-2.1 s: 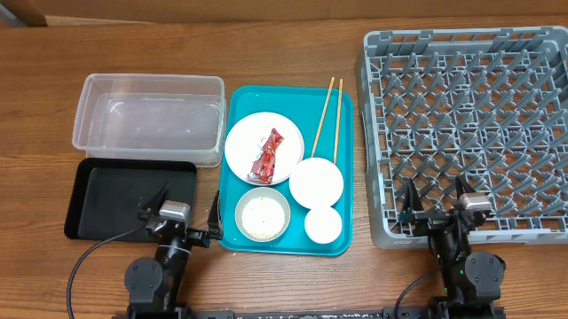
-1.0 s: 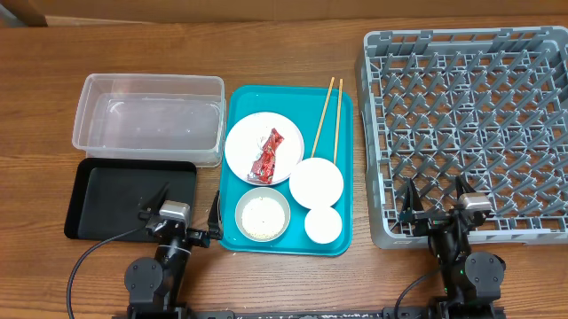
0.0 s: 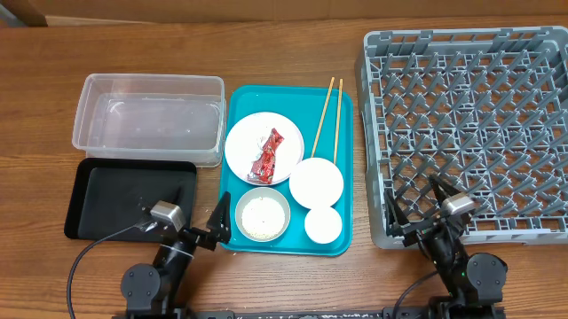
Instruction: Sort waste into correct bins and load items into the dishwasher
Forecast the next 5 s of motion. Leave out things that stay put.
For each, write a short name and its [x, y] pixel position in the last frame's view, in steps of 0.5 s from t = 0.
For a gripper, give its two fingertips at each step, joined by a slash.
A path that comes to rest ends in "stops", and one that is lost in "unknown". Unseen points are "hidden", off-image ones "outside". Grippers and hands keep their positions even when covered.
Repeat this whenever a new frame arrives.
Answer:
small white cup: [323, 225] [323, 225] [323, 225] [323, 225] [318, 222] [306, 197] [309, 165] [338, 164] [366, 163] [405, 182] [413, 195]
robot's left gripper: [185, 182]/[227, 194] [181, 176]/[225, 186] [212, 162]/[248, 165] [274, 203]/[312, 219] [302, 218]/[309, 220] [284, 173]/[284, 173] [285, 165]/[285, 165] [286, 165]/[286, 165] [283, 168]/[291, 170] [257, 176]/[277, 175] [257, 189]/[282, 191]
robot's right gripper: [386, 192]/[429, 175] [396, 198]/[442, 179] [383, 175]/[421, 165] [387, 170]/[426, 166] [388, 169]/[427, 167] [386, 171]/[419, 169] [330, 184]/[342, 154] [309, 189]/[313, 164] [331, 179]/[342, 166] [424, 207]/[448, 218] [401, 199]/[441, 219]

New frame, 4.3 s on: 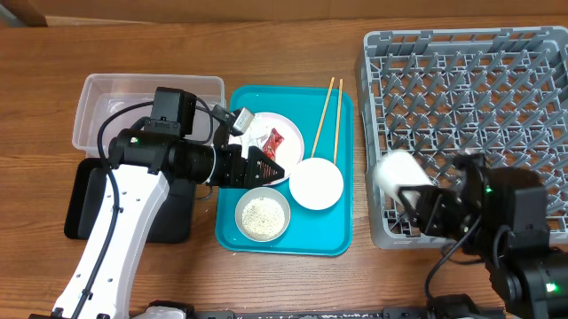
small white cup: [402, 176] [410, 190] [418, 203] [422, 208] stops
grey bowl: [263, 214] [263, 214] [263, 214] [263, 214] [261, 214] [247, 211] [205, 205] [169, 198] [163, 186] [162, 184] [176, 182]
white rice: [263, 217] [263, 217] [263, 217] [263, 217] [263, 217] hidden hidden [158, 213] [149, 219] [151, 214] [151, 214]
robot's left gripper: [264, 174]/[283, 173] [253, 181]/[275, 180] [256, 196]/[286, 200] [253, 195]/[278, 197] [282, 214]/[295, 220] [274, 227]/[274, 227] [226, 196]/[226, 196] [174, 178]/[174, 178] [161, 168]/[161, 168] [158, 167]/[158, 167] [191, 177]/[191, 177]
robot's right gripper: [402, 192]/[424, 195] [413, 205]/[444, 221] [409, 175]/[446, 194] [400, 175]/[434, 189] [386, 171]/[420, 183] stops

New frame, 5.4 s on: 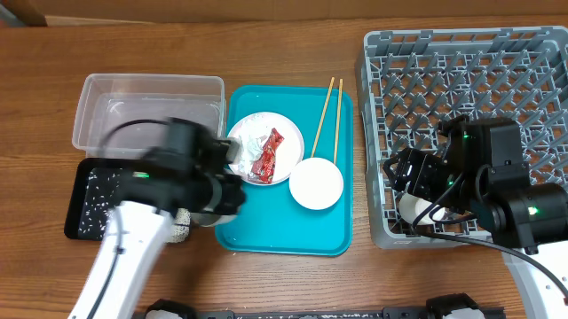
grey bowl: [211, 200] [245, 216] stops
red wrapper: [266, 156] [266, 156] [266, 156] [266, 156] [268, 150] [257, 139] [225, 136] [194, 133] hidden [181, 132] [181, 132]
crumpled white napkin: [252, 143] [252, 143] hidden hidden [252, 143] hidden hidden [252, 143] [236, 134] [170, 135] [147, 137]
robot's left gripper: [246, 200]/[247, 200] [264, 216]/[271, 216] [267, 171]/[297, 174] [262, 144]/[289, 148] [277, 166]/[278, 166] [257, 125]/[257, 125] [199, 121]/[219, 117] [245, 133]/[265, 136] [247, 130]/[248, 130] [142, 123]/[173, 111] [232, 100]/[261, 101]

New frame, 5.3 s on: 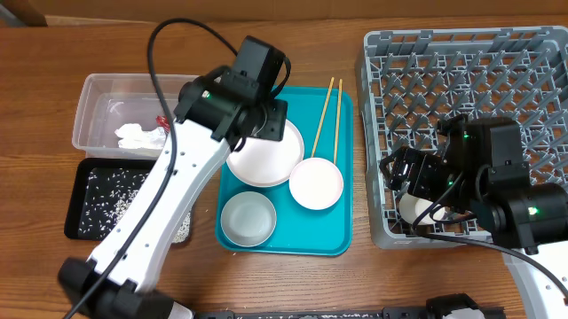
pale pink bowl: [316, 183] [316, 183] [316, 183] [316, 183] [316, 183] [316, 183] [316, 183] [316, 183] [317, 184] [333, 178] [422, 100]
robot's left gripper: [243, 118]/[274, 122] [117, 177]/[186, 177] [109, 196]/[179, 199] [111, 186]/[173, 182] [159, 180]/[212, 192] [183, 185]/[228, 196] stops
robot's right gripper: [381, 166]/[424, 178] [381, 166]/[424, 178] [381, 166]/[424, 178] [381, 166]/[424, 178] [381, 166]/[424, 178] [381, 166]/[424, 178] [381, 166]/[424, 178] [323, 175]/[359, 175] [326, 186]/[352, 186] [353, 183]/[353, 183] [471, 115]/[471, 116]

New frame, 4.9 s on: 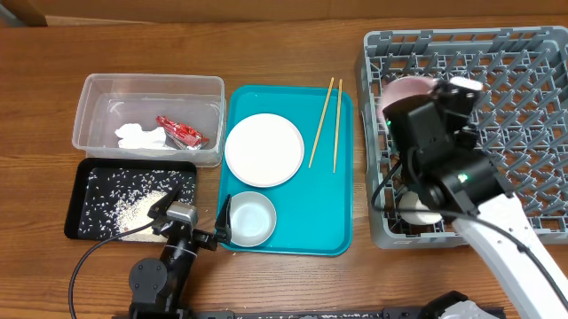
grey bowl: [248, 219] [248, 219] [248, 219] [248, 219] [248, 219] [248, 219] [248, 219] [248, 219] [248, 219] [251, 218] [288, 196]
pale pink bowl: [407, 101] [467, 98] [455, 111] [454, 108] [454, 104] [450, 112] [427, 118] [414, 122] stops
robot's right gripper: [451, 120]/[451, 120] [490, 116]/[490, 116] [463, 127]/[464, 127] [455, 130]/[455, 130] [470, 118]/[470, 118] [465, 132]/[465, 132] [419, 138]/[438, 139] [332, 146]/[355, 145] [276, 212]/[293, 210] [275, 219]/[287, 221] [312, 207]/[312, 207]

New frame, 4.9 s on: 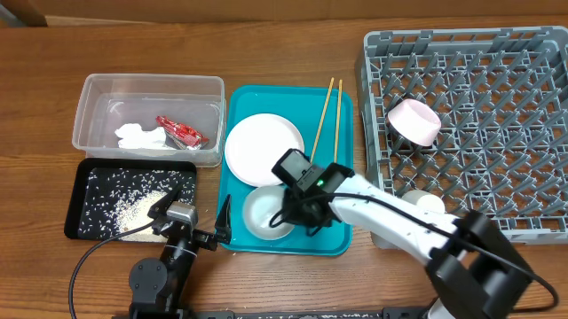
grey bowl: [270, 212] [405, 94] [496, 103] [512, 108] [480, 118] [461, 127] stops
wooden chopstick: [337, 126] [337, 126] [337, 126] [337, 126] [337, 126] [337, 126] [342, 119] [354, 103] [366, 87] hidden hidden
wooden chopstick: [321, 122] [321, 122] [321, 122] [321, 122] [321, 122] [321, 122] [318, 122] [311, 122] [304, 121] stops
robot's right gripper: [302, 215]/[302, 215] [439, 121]/[440, 121] [550, 130]/[550, 130] [520, 128]/[520, 128] [477, 124]/[498, 128] [330, 110]/[353, 109] [329, 113]/[342, 114] [342, 135]/[343, 135] [359, 95]/[360, 95] [381, 110]/[393, 109] [303, 101]/[319, 98]

